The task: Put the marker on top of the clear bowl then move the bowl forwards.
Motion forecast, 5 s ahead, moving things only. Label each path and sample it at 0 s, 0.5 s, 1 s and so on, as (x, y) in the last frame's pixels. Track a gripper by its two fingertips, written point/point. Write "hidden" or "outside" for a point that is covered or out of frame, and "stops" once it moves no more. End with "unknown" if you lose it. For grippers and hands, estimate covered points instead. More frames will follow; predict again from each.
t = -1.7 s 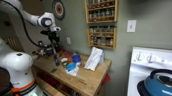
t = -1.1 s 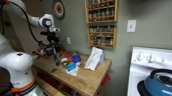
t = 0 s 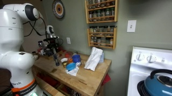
gripper: (58, 50)/(52, 51) (58, 52)/(52, 53) (58, 52)/(52, 53) (57, 52)/(52, 53) (57, 53)/(52, 54) (57, 55)/(52, 56) (58, 55)/(55, 56) (57, 55)/(56, 56) (57, 54)/(56, 54) (56, 51)/(55, 52) (57, 53)/(55, 54)

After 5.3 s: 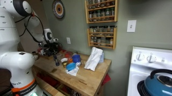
gripper: (57, 54)/(55, 54) (57, 55)/(55, 55) (57, 55)/(56, 55) (57, 55)/(56, 55) (57, 55)/(56, 56) (58, 55)/(55, 56) (59, 54)/(54, 55) (57, 51)/(51, 52) (55, 45)/(48, 46) (55, 44)/(48, 45) (60, 47)/(54, 48)

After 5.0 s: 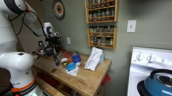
dark marker: (57, 55) (57, 55) (57, 55) (57, 55) (57, 55) (57, 55) (57, 55) (56, 54) (53, 55) (50, 56) (46, 58)
clear bowl: (58, 56) (58, 56) (58, 56) (58, 56) (58, 56) (58, 56) (58, 56) (57, 56) (54, 57) (50, 58) (47, 60)
gripper: (60, 47)/(54, 48) (62, 50)/(57, 51) (64, 52)/(58, 53) (64, 53)/(60, 54) (62, 54)/(61, 55) (62, 54)/(61, 54) (61, 54)/(61, 54) (59, 54)/(59, 54) (56, 55)/(56, 55) (53, 56)/(53, 56) (50, 57)/(50, 57)

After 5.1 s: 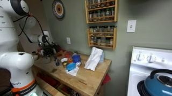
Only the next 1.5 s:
gripper: (50, 57)/(49, 57) (48, 58)/(48, 58) (49, 59)/(48, 59) (51, 55)/(46, 56)

